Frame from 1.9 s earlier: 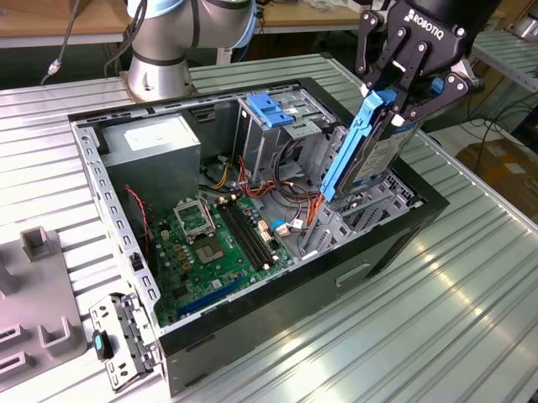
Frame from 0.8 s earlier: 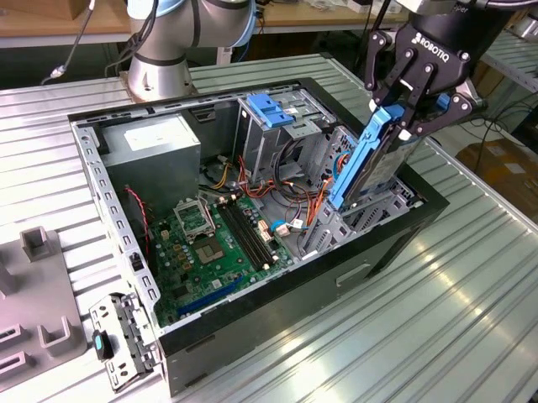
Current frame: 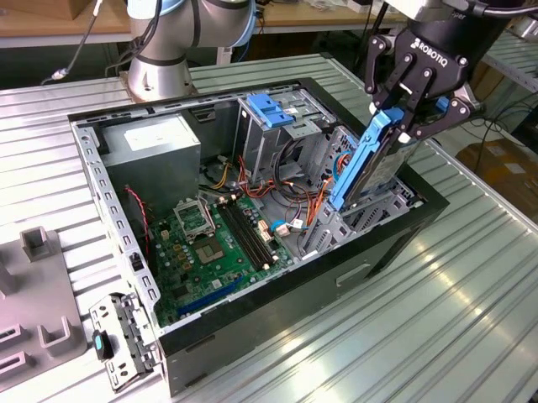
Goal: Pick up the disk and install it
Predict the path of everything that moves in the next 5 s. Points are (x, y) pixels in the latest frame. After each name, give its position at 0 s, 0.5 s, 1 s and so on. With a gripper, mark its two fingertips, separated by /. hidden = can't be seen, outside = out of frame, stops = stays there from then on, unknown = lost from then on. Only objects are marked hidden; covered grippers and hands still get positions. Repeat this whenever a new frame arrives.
hard disk in blue caddy: (388, 154) (386, 154) (385, 155) (383, 158) (380, 163) (377, 167) (374, 171) (371, 175) (368, 179) (361, 191) (354, 204)
gripper: (374, 135)/(389, 150) (373, 134)/(388, 149) (372, 135)/(387, 151) (370, 140)/(385, 155) (366, 146)/(381, 161) (364, 150)/(378, 165) (362, 154)/(376, 169) (360, 159)/(373, 173) (357, 163)/(371, 178) (350, 177)/(362, 191) (342, 186)/(357, 204)

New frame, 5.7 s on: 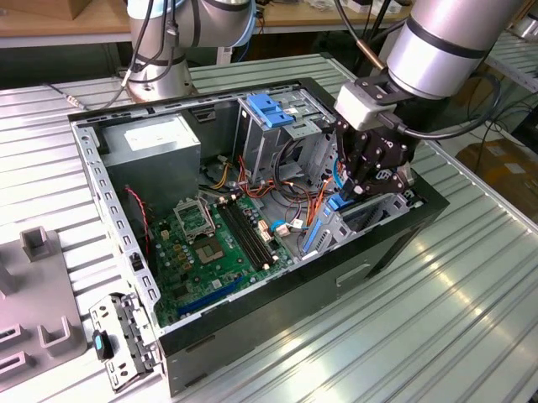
gripper: (348, 192)/(352, 196) (350, 194)/(350, 195) (350, 194)/(350, 195) (350, 194)/(350, 195) (352, 193)/(353, 194) (357, 190)/(358, 191) (363, 188)/(364, 189) (367, 183)/(368, 184) (374, 179)/(374, 180) (381, 175)/(382, 176) (383, 174)/(383, 175)

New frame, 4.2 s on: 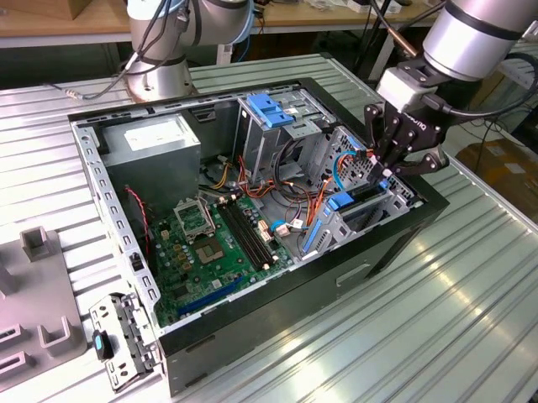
gripper: (377, 177)/(378, 178) (381, 175)/(382, 176) (384, 173)/(385, 174) (385, 168)/(386, 169) (385, 163)/(386, 164) (385, 158)/(386, 159) (385, 154)/(386, 154) (384, 150)/(385, 151) (385, 150)/(385, 151) (383, 148)/(389, 151) (382, 146)/(391, 151)

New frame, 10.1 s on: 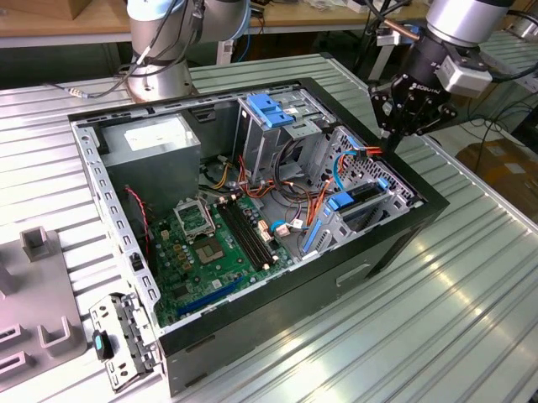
black power connector with red and orange wires: (386, 150) (383, 151) (381, 152) (381, 153) (380, 154) (379, 154) (378, 155) stops

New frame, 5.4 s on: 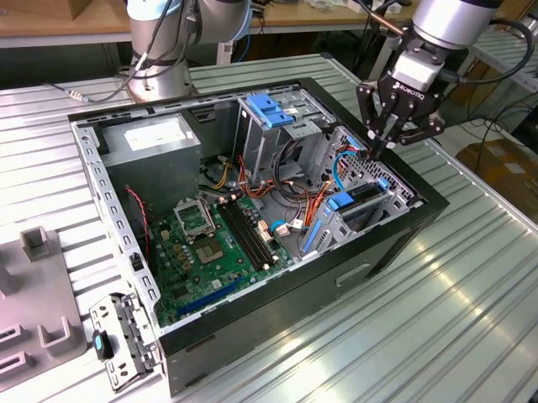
black power connector with red and orange wires: (372, 156) (370, 156) (370, 156) (369, 158) (370, 161) (369, 162) (368, 163) (367, 166) (365, 168) stops
gripper: (374, 150)/(378, 153) (373, 151)/(377, 153) (373, 151)/(377, 154) (373, 152)/(377, 155) (374, 155)/(378, 157) (373, 156)/(377, 158) (372, 157)/(375, 160) (371, 162)/(375, 165) stops

